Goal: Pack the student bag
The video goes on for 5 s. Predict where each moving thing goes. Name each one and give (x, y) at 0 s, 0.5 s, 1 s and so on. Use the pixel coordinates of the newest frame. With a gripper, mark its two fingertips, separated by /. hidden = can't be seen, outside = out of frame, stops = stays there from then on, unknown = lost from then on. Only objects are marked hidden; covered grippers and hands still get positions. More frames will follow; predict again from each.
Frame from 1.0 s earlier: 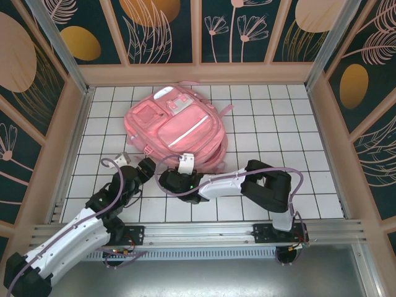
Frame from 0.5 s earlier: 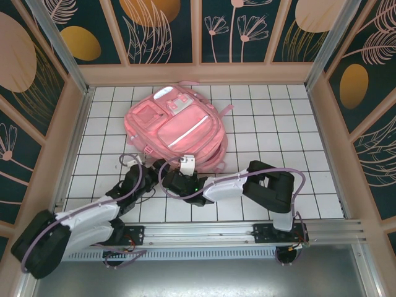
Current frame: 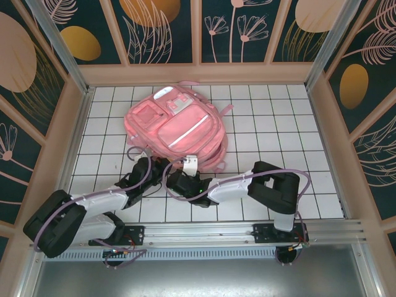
pink backpack: (176, 129) (171, 130) (169, 131) (169, 131) (168, 131) (165, 131) (157, 135) (158, 137) (161, 138) (159, 138) (155, 133)
robot's left gripper: (170, 162)/(170, 161) (157, 162)/(158, 161) (141, 164)/(147, 158) (164, 172)/(170, 166) (179, 169)/(185, 162) (166, 165)/(167, 165) (146, 168)/(146, 167) (148, 171)/(155, 163) (174, 175)/(183, 168) (156, 172)/(163, 165) (134, 164)/(143, 155)
robot's right gripper: (182, 169)/(182, 169) (197, 165)/(197, 165) (195, 166)/(195, 166) (192, 167)/(192, 167) (194, 169)/(194, 169) (189, 166)/(189, 166) (195, 160)/(196, 160) (198, 162)/(198, 162) (199, 161)/(199, 161) (190, 168)/(191, 168) (161, 174)/(161, 174)

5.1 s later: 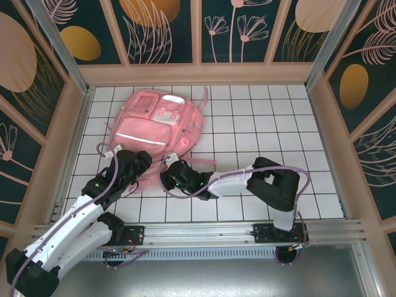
pink backpack: (155, 132) (154, 133) (154, 134) (153, 135) (155, 136) (161, 136) stops
robot's left gripper: (137, 164)/(147, 156) (150, 176)/(156, 166) (154, 172)/(154, 172) (148, 173)/(148, 172) (141, 173)/(141, 173) (139, 173)/(139, 173) (138, 172)/(142, 167) (125, 158)/(143, 145) (100, 136)/(122, 124) (91, 148)/(112, 138) (98, 141)/(119, 133)
robot's right gripper: (161, 174)/(161, 174) (162, 173)/(162, 173) (164, 174)/(164, 174) (184, 163)/(184, 163) (196, 148)/(196, 148) (205, 137)/(206, 137) (220, 131)/(229, 131) (235, 129)/(256, 132) (258, 122)/(281, 127) (270, 133)/(292, 138) (272, 134)/(293, 139)

